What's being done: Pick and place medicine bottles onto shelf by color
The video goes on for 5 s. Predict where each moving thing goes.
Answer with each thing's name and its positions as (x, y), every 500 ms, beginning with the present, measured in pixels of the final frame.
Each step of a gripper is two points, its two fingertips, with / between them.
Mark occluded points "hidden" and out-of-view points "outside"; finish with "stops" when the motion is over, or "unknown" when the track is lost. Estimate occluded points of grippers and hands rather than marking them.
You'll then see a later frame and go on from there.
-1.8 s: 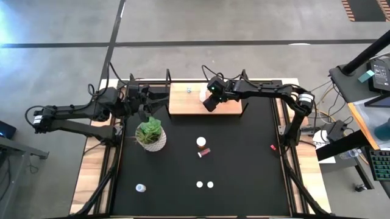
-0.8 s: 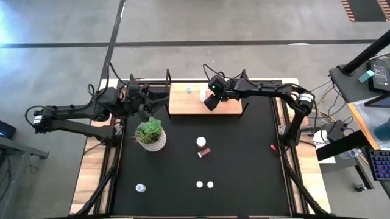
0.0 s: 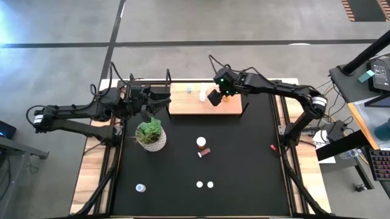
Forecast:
left gripper: (171, 94)/(171, 100) (175, 100)/(175, 108) (174, 106)/(173, 113) (172, 111)/(170, 119) (167, 113)/(163, 121) (162, 116)/(156, 123) (159, 115)/(153, 123) (159, 115)/(153, 123) (161, 116)/(154, 124) (164, 117)/(158, 125) (163, 117)/(158, 125)
right gripper: (219, 88)/(219, 99) (216, 105)/(217, 116) (211, 118)/(212, 129) (205, 132)/(207, 142) (204, 134)/(206, 144) (204, 135)/(205, 147) (202, 137)/(204, 148) (200, 138)/(202, 149) (200, 139)/(201, 148) (203, 136)/(205, 144) (218, 117)/(219, 126)

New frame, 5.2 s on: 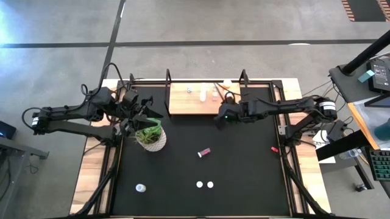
right gripper: (224, 110)/(225, 119) (228, 108)/(229, 116) (229, 107)/(231, 116) stops

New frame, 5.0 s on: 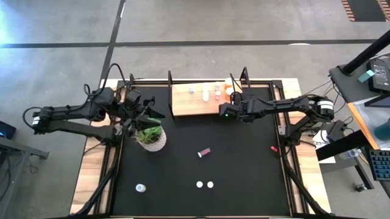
right gripper: (232, 106)/(233, 114) (231, 105)/(232, 114) (230, 105)/(232, 113) (229, 106)/(230, 114) (228, 109)/(229, 117) (228, 109)/(229, 117) (229, 106)/(230, 115) (230, 103)/(231, 112) (229, 101)/(230, 111) (222, 117)/(223, 128) (216, 138)/(217, 150)

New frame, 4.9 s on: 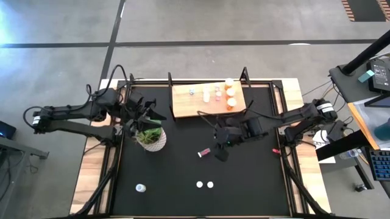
left gripper: (167, 119)/(162, 126) (168, 127)/(162, 134) (165, 136)/(157, 144) (141, 141)/(130, 149) (136, 140)/(124, 147) (135, 141)/(122, 147) (135, 141)/(122, 147) (135, 141)/(122, 147) (135, 141)/(122, 147) (136, 140)/(123, 147) (137, 132)/(127, 140)
right gripper: (215, 133)/(216, 145) (218, 158)/(219, 170) (218, 167)/(216, 179) (202, 177)/(202, 189) (200, 178)/(199, 189) (199, 179)/(198, 190) (199, 180)/(198, 188) (200, 181)/(198, 187) (201, 167)/(199, 174) (204, 140)/(204, 147) (211, 117)/(211, 124)

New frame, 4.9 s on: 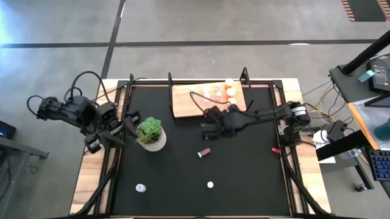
left gripper: (137, 137)/(126, 145) (138, 110)/(130, 121) (140, 103)/(135, 114) (132, 99)/(125, 109) (124, 95)/(117, 106) (119, 93)/(113, 104) (120, 93)/(113, 104) (126, 97)/(119, 107) (139, 104)/(134, 115) (161, 116)/(159, 126) (164, 121)/(162, 130)
right gripper: (209, 119)/(209, 126) (220, 109)/(221, 116) (221, 106)/(222, 113) (221, 105)/(221, 112) (220, 105)/(220, 112) (219, 105)/(220, 111) (219, 104)/(220, 112) (219, 101)/(220, 111) (217, 99)/(217, 110) (211, 101)/(212, 113) (208, 122)/(209, 133)

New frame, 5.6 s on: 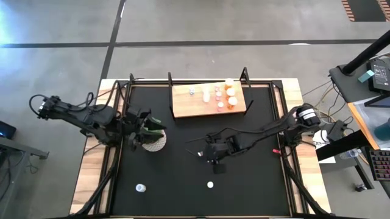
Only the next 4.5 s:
pink bottle with white cap: (204, 153) (204, 153) (204, 153) (204, 154) (205, 155) (204, 137) (204, 127) (203, 127) (202, 123) (202, 116)
left gripper: (167, 128)/(165, 136) (165, 124)/(162, 132) (164, 123)/(161, 130) (164, 122)/(161, 130) (163, 121)/(161, 129) (172, 125)/(171, 134) (180, 124)/(180, 136) (180, 113)/(180, 128) (182, 112)/(185, 125) (183, 113)/(185, 125)
right gripper: (204, 147)/(205, 158) (204, 147)/(206, 158) (204, 149)/(206, 157) (205, 150)/(207, 156) (206, 151)/(208, 158) (206, 134)/(206, 141) (208, 125)/(206, 132) (206, 125)/(204, 131) (206, 121)/(204, 127) (205, 114)/(204, 120)

